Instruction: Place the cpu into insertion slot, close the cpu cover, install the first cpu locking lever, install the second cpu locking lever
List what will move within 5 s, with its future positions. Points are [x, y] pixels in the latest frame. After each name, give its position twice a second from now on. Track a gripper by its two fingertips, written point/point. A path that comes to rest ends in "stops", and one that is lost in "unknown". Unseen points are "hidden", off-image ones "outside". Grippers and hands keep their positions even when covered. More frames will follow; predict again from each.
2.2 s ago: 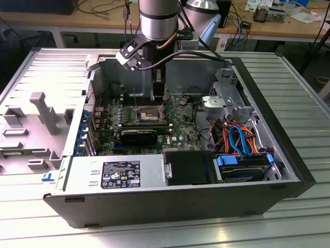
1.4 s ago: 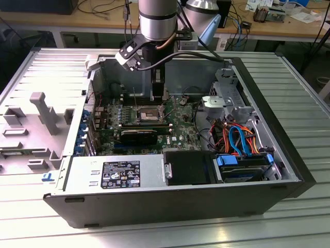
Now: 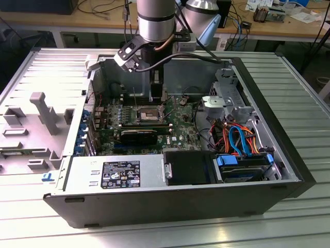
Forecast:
silver square CPU: [158, 97] [157, 97] [157, 97] [157, 98] [156, 98] [156, 99] [155, 99] [154, 101] stops
gripper: [157, 102]/[157, 91] [157, 102]/[157, 92] [156, 102]/[156, 92] [156, 102]/[156, 92] [156, 103]/[156, 92] [155, 103]/[155, 93] [155, 104]/[155, 93] [154, 105]/[154, 94] stops

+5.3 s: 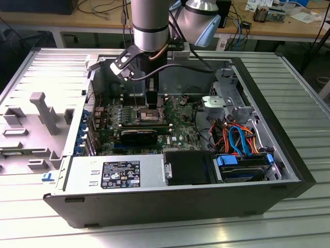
silver square CPU: [153, 103] [152, 104] [152, 104] [152, 104] [152, 106] [152, 108] [152, 108] [152, 109] stops
gripper: [153, 107]/[153, 97] [152, 108]/[152, 98] [152, 108]/[152, 98] [152, 109]/[152, 98] [152, 109]/[152, 98] [152, 111]/[152, 101] [152, 112]/[152, 101] [151, 113]/[152, 103] stops

